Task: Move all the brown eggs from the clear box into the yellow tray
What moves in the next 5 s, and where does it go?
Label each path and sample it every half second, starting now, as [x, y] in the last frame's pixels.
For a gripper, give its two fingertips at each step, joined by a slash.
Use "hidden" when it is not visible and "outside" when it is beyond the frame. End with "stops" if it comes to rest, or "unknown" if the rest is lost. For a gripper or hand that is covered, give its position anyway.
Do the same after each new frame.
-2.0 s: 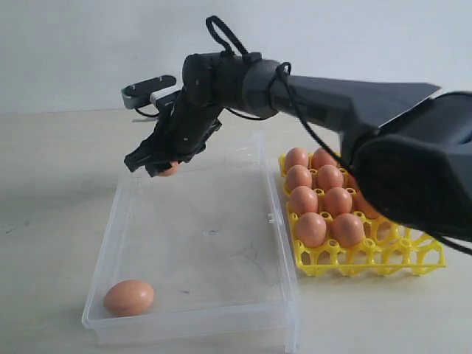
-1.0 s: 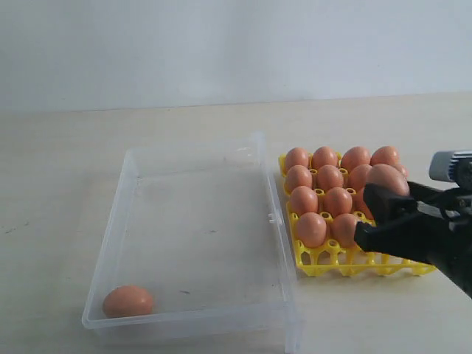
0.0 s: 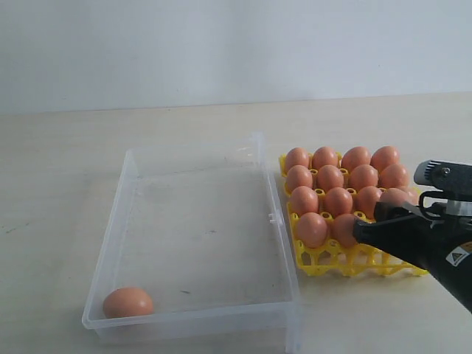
brown egg: [396, 206] hidden [382, 227] stops
brown egg: [128, 304] [128, 304] [128, 304] [128, 304] [128, 304] hidden hidden hidden [428, 194] hidden hidden
robot's right gripper: [377, 210]/[416, 214] [363, 212]/[400, 216] [340, 158]/[341, 158] [218, 211]/[223, 205] [126, 298]/[149, 264] [114, 332]/[134, 299] [175, 168]/[201, 145] [360, 162]/[398, 159] [411, 180]/[451, 184] [406, 205]/[444, 208] [399, 206]/[446, 211]

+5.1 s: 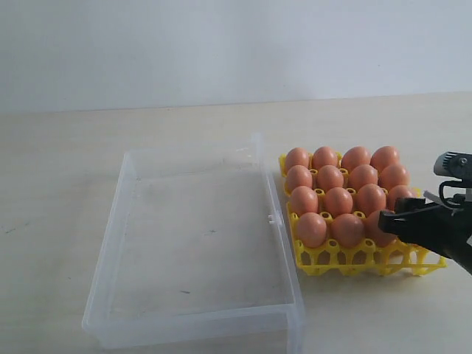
robot's right gripper: [398, 206]/[447, 210] [410, 95]/[411, 95] [428, 30]/[428, 30] outside outside outside outside outside outside stops

